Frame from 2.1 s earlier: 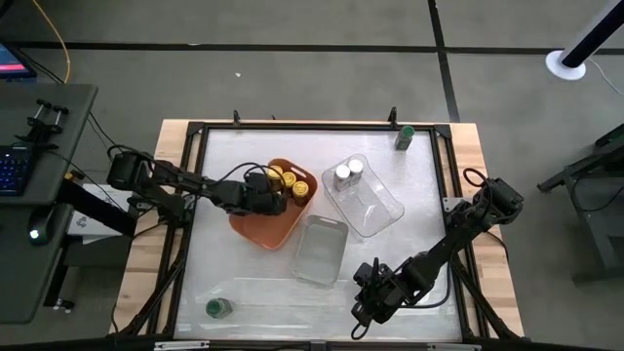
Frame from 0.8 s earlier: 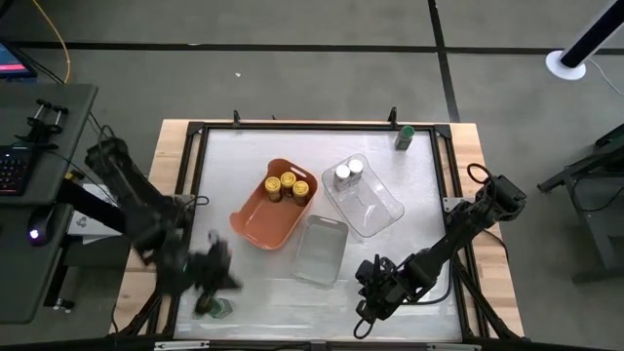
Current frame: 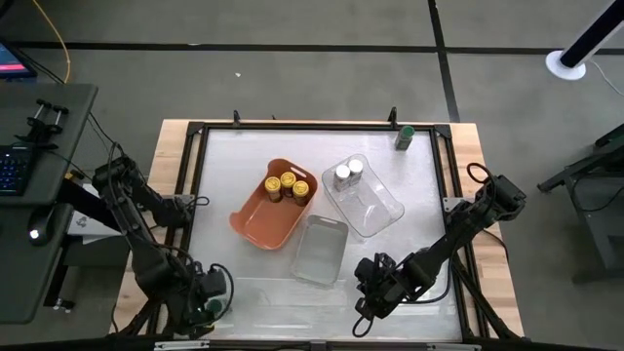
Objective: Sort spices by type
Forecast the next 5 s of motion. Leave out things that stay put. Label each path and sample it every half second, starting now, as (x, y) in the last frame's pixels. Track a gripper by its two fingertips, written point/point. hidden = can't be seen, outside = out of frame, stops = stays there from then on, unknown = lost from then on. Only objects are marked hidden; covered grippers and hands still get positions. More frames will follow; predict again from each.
green-capped spice bottle: (218, 308) (218, 308) (218, 308) hidden hidden (311, 226) hidden hidden (317, 232) stops
robot's left gripper: (208, 298)/(212, 320) (208, 291)/(220, 314) (213, 295)/(223, 319) (221, 298)/(225, 309) (240, 283)/(242, 294) (316, 221)/(315, 233) (320, 225)/(317, 235) (320, 222)/(316, 239) (321, 215)/(316, 238) (300, 187)/(304, 211) (273, 180)/(279, 196)
robot's right gripper: (358, 287)/(358, 287) (356, 285)/(356, 285) (357, 285)/(357, 285) (357, 285)/(357, 285) (368, 293)/(368, 293) (368, 274)/(368, 274) (367, 269)/(367, 269) (366, 267)/(366, 267) (366, 268)/(366, 268) (357, 246)/(357, 246) (386, 147)/(386, 147)

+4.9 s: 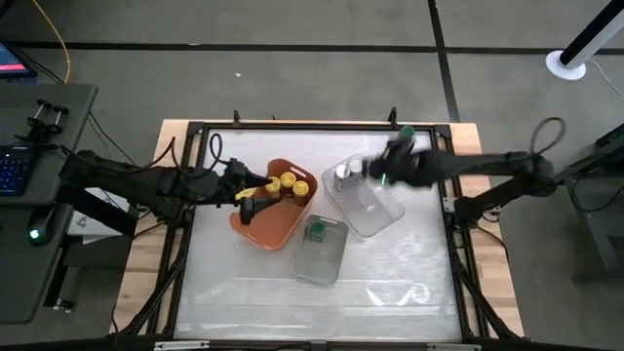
green-capped spice bottle: (404, 137) (404, 137) (404, 137) (404, 137) (387, 140) (360, 159) (339, 223) hidden hidden (331, 228) (331, 228)
robot's left gripper: (273, 182)/(279, 199) (267, 133)/(278, 145) (258, 107)/(270, 116) (259, 111)/(271, 120) (256, 106)/(267, 116) (244, 100)/(255, 113) (246, 102)/(256, 116) (245, 102)/(254, 116) (245, 102)/(255, 116) (245, 101)/(255, 116) (251, 122)/(255, 137)
robot's right gripper: (378, 166)/(378, 166) (400, 125)/(409, 123) (396, 125)/(412, 125) (395, 137)/(411, 137) (400, 139)/(411, 138) (360, 153)/(364, 146) (336, 228)/(337, 218) (331, 235)/(331, 224) (333, 233)/(334, 218) (335, 233)/(335, 215) (347, 209)/(347, 192)

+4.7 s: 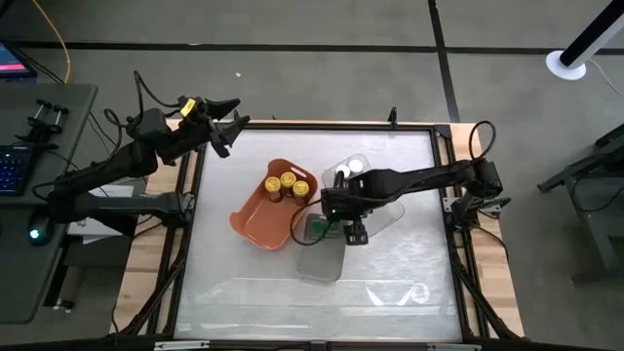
robot's left gripper: (241, 100)/(250, 115) (261, 153)/(260, 159) (242, 168)/(242, 169) (246, 174)/(246, 174) stops
robot's right gripper: (346, 228)/(344, 210) (352, 188)/(355, 178) (368, 180)/(368, 180) (370, 202)/(370, 202) (374, 206)/(374, 206) (385, 206)/(385, 206) (384, 212)/(384, 212) stops

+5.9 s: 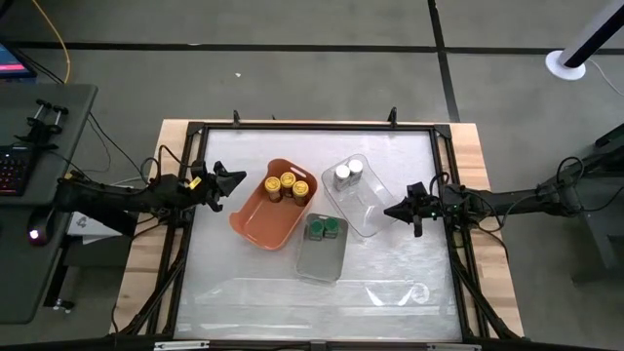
robot's left gripper: (247, 174)/(247, 175) (239, 173)/(239, 173) (245, 206)/(245, 206) stops

